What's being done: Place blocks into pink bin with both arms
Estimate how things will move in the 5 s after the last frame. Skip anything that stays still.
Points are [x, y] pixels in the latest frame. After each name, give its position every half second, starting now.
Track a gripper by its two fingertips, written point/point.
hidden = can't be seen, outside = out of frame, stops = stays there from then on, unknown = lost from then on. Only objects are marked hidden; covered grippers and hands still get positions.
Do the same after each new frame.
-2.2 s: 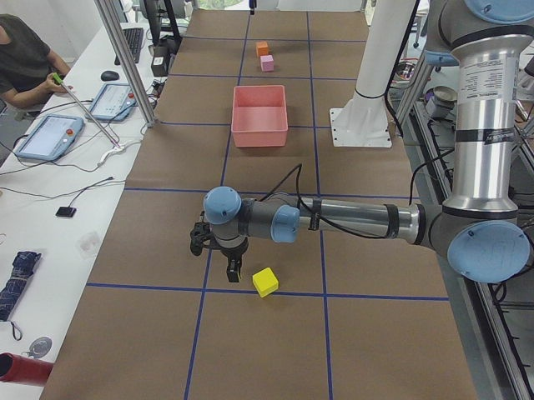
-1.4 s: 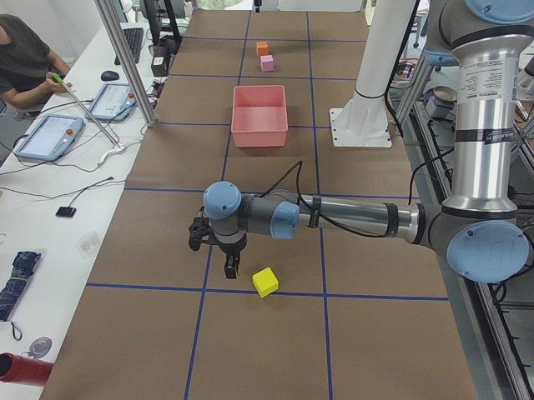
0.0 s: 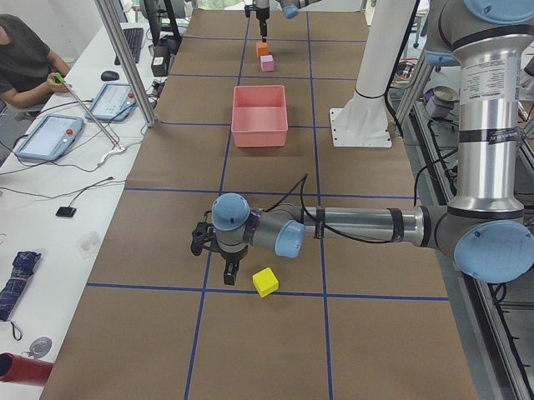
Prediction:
orange block: [262, 49] [262, 49] [262, 49] [258, 47] [251, 43] [249, 51] [252, 69] [255, 87] [255, 97] [253, 101] [252, 105]
robot's left gripper: [232, 279]/[238, 251] [232, 279]/[238, 251] [231, 278]/[238, 251] [230, 277]/[237, 249] [226, 255]/[230, 229] [227, 221]/[224, 198] [234, 212]/[226, 192] [242, 212]/[232, 194] [244, 208]/[233, 191] [242, 208]/[231, 191] [241, 212]/[230, 196]
robot's right gripper: [265, 44]/[263, 37] [264, 50]/[262, 43] [263, 53]/[261, 46] [262, 52]/[260, 47] [251, 44]/[251, 39] [247, 55]/[249, 50] [248, 80]/[251, 75] [253, 94]/[256, 89] [254, 100]/[257, 93] stops

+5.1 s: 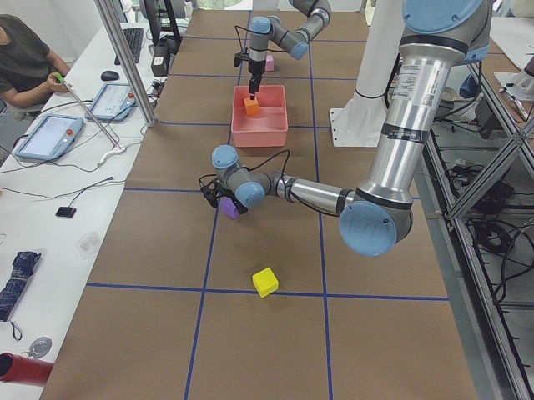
purple block: [230, 208] [227, 179] [223, 150] [230, 132] [247, 124] [260, 118] [261, 120] [259, 123] stops
robot's left gripper: [241, 213]/[230, 197] [237, 210]/[229, 199] [230, 173]/[222, 162] [236, 121]/[228, 112] [259, 120]/[252, 112] [266, 125]/[259, 117] [266, 125]/[259, 117] [266, 125]/[260, 117] [268, 124]/[257, 112] [259, 118]/[249, 104] [253, 164]/[252, 145]
robot's right gripper: [253, 101]/[257, 94] [250, 92]/[255, 85] [246, 69]/[252, 62] [251, 54]/[254, 46] [256, 55]/[257, 46] [259, 64]/[259, 56] [263, 66]/[260, 58] [265, 68]/[262, 59] [267, 68]/[264, 61] [268, 62]/[266, 58] [250, 59]/[251, 55]

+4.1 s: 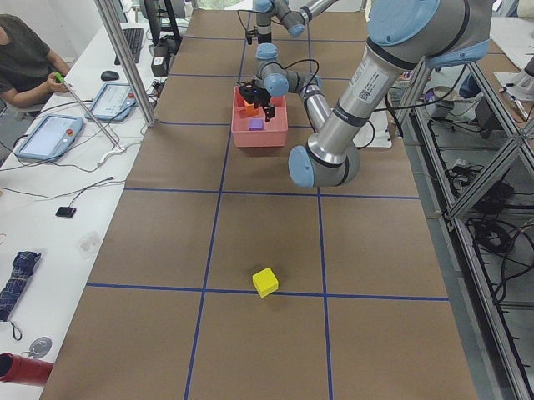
pink block: hidden hidden hidden [262, 85] [270, 96] [270, 108] [265, 117] stops
robot's left gripper: [267, 122]/[256, 110] [258, 127]/[250, 111] [249, 178]/[249, 159] [234, 225]/[232, 203] [244, 253]/[236, 231] [254, 278]/[244, 256] [257, 293]/[247, 270] [264, 298]/[253, 275] [266, 297]/[255, 274] [269, 292]/[259, 271] [259, 253]/[253, 241]
robot's right gripper: [267, 68]/[265, 62] [264, 60]/[263, 56] [249, 63]/[250, 59] [260, 91]/[262, 86] [270, 103]/[272, 98] [268, 103]/[270, 96] [264, 100]/[267, 91] [262, 96]/[266, 88] [252, 80]/[257, 74] [245, 66]/[251, 62] [241, 53]/[248, 49]

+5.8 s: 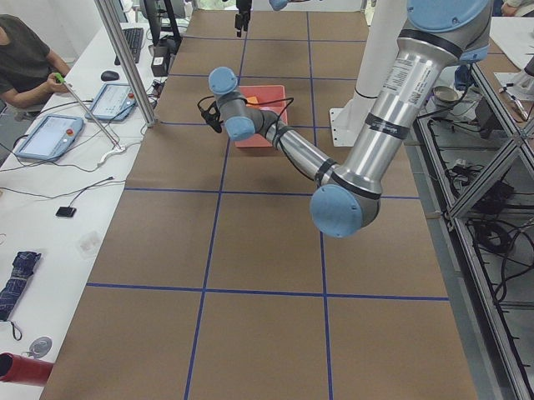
robot's left gripper: [244, 123]/[236, 114] [269, 114]/[262, 107] [276, 123]/[269, 116] [272, 121]/[262, 108] [262, 148]/[260, 130] [238, 207]/[245, 185] [215, 263]/[225, 237] [212, 266]/[221, 240] [213, 263]/[222, 237] stops
robot's right gripper: [240, 39]/[245, 33] [239, 40]/[245, 34] [239, 40]/[245, 34] [242, 40]/[247, 34] [246, 28]/[249, 22] [254, 15]/[256, 10] [263, 12]/[264, 7] [264, 16]/[264, 10] stops

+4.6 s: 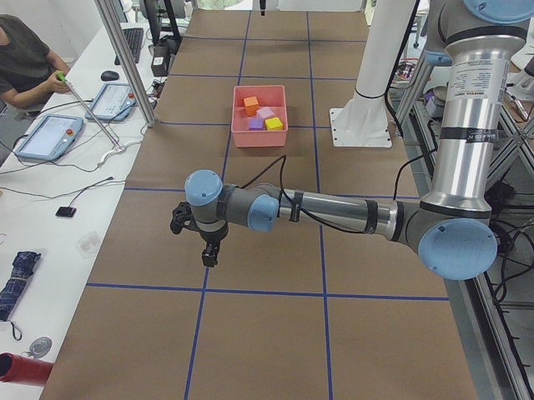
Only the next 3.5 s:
robot's left gripper: [214, 263]/[223, 237] [214, 262]/[223, 236] [215, 258]/[224, 232] [216, 261]/[224, 235] [213, 262]/[221, 236] [216, 268]/[223, 241] [223, 269]/[228, 242] [225, 271]/[229, 243]

